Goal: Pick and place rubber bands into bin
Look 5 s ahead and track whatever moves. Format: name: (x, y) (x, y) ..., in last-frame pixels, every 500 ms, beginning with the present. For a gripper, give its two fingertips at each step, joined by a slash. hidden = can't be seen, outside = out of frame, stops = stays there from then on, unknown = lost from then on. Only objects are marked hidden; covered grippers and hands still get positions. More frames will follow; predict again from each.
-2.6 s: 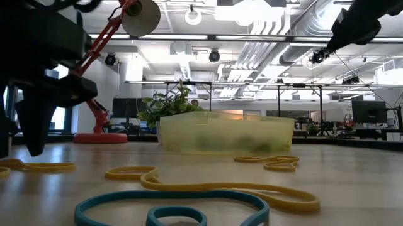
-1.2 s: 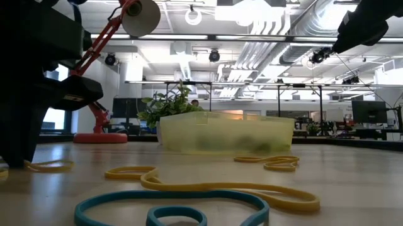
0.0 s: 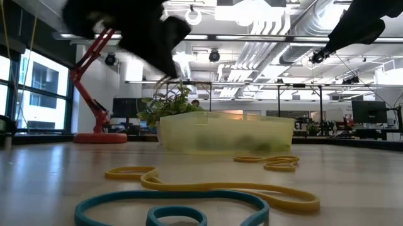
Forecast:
yellow rubber band: (164, 91) (181, 95) (198, 100) (214, 116) (225, 136) stops
yellow rubber band: (269, 163) (269, 163) (269, 163) (269, 163) (269, 163) (269, 163) (269, 163) (269, 163) (276, 150) (288, 129) (239, 78)
robot's left gripper: (175, 73)/(175, 73) (221, 53)/(221, 53) (207, 89)/(207, 89) (205, 94)/(202, 95) (218, 61)/(208, 60) (136, 72)/(119, 69) (95, 35)/(81, 33) (78, 21)/(66, 19) (83, 21)/(71, 19) (88, 20)/(77, 19) (94, 17)/(85, 17)
robot's right gripper: (332, 41)/(328, 50) (325, 40)/(322, 48) (320, 37)/(319, 45) (316, 39)/(315, 47) (329, 45)/(324, 54) (305, 110)/(297, 115) (292, 150)/(288, 152) (288, 172)/(285, 172) (294, 175)/(294, 175) (281, 112)/(281, 112) (242, 62)/(242, 62)

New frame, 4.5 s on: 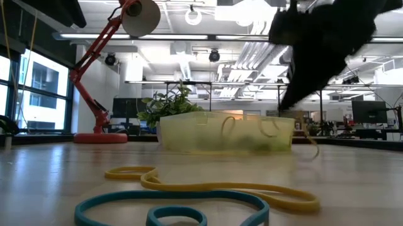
yellow rubber band: (288, 129) (239, 78) (227, 99) (215, 120) (207, 143) stops
robot's left gripper: (88, 20)/(77, 19) (94, 17)/(85, 17) (97, 16)/(88, 16) (97, 18)/(90, 18) (96, 28)/(89, 28) (104, 8)/(89, 3) (136, 57)/(110, 52) (173, 60)/(144, 61) (175, 110)/(142, 116) (174, 142)/(141, 150) (167, 167)/(133, 174)
robot's right gripper: (281, 112)/(281, 112) (242, 62)/(242, 62) (216, 86)/(216, 86) (210, 112)/(210, 112) (206, 107)/(210, 112) (229, 69)/(228, 81) (322, 74)/(310, 87) outside/(401, 107) outside outside outside

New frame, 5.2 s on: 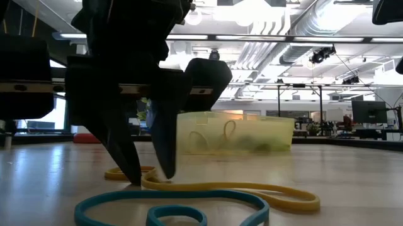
long yellow rubber band: (211, 187) (209, 186) (219, 180) (242, 164) (251, 145) (246, 124) (240, 103) (227, 106) (213, 120) (210, 138) (211, 147)
robot's left gripper: (156, 179)/(128, 184) (140, 185)/(138, 186) (182, 155)/(182, 155) (208, 110)/(208, 110) (241, 69)/(241, 69) (254, 30)/(254, 30) (242, 36)/(242, 36) (227, 57)/(227, 57) (208, 87)/(208, 87) (214, 94)/(208, 93) (202, 50)/(187, 44)
robot's right gripper: outside outside outside outside/(396, 104) outside/(395, 105) (401, 96)/(387, 104) (389, 96)/(378, 104) (380, 97)/(371, 105) (378, 97)/(370, 104) (361, 99)/(357, 106) (346, 85)/(342, 95)

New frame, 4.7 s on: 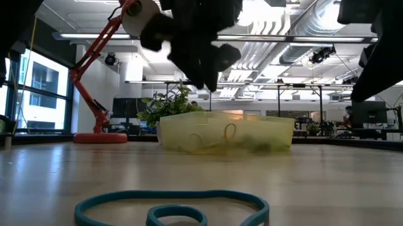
teal rubber band: (173, 211) (173, 211) (173, 211) (173, 211) (173, 211) (173, 211) (173, 211) (174, 211) (179, 209) (189, 203) (180, 194)
robot's left gripper: (212, 87)/(202, 85) (198, 22)/(181, 15) (221, 19)/(207, 13) (198, 23)/(183, 12) (205, 64)/(200, 51) (153, 161)/(138, 169) (149, 170)/(137, 179) (143, 198)/(130, 209) (158, 198)/(158, 199) (181, 161)/(181, 161) (175, 153)/(175, 153)
robot's right gripper: (358, 92)/(353, 101) (348, 86)/(341, 94) (396, 95)/(371, 101) outside outside outside outside outside outside outside outside

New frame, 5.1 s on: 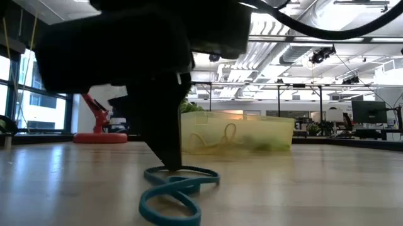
teal rubber band: (177, 193) (180, 193) (180, 193) (180, 193) (180, 193) (181, 193) (183, 188) (186, 165) (213, 122) (252, 77) (257, 73)
robot's left gripper: (177, 155)/(177, 155) (190, 157)/(187, 161) (222, 122)/(215, 120) (215, 123)/(208, 118) (202, 151)/(201, 147) (194, 201)/(189, 212) (200, 196)/(199, 196) (203, 155)/(203, 155) (238, 71)/(238, 71) outside (264, 12)/(264, 12)

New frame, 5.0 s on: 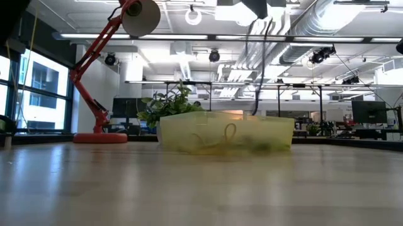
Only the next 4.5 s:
teal rubber band: (257, 73) (250, 97) (247, 113) (248, 126) (250, 138) (251, 143) stops
robot's left gripper: (264, 12)/(264, 12) (255, 52)/(255, 52) (252, 75)/(252, 75) (246, 86)/(246, 87) (232, 70)/(228, 74) (237, 1)/(232, 1) outside outside (139, 3)/outside (118, 18)/(109, 11)
robot's right gripper: outside outside outside (391, 84)/(376, 93) outside/(383, 94) (322, 3)/(314, 26) (285, 4)/(282, 20) (284, 8)/(279, 23) (321, 18)/(311, 34) (320, 31)/(312, 45)

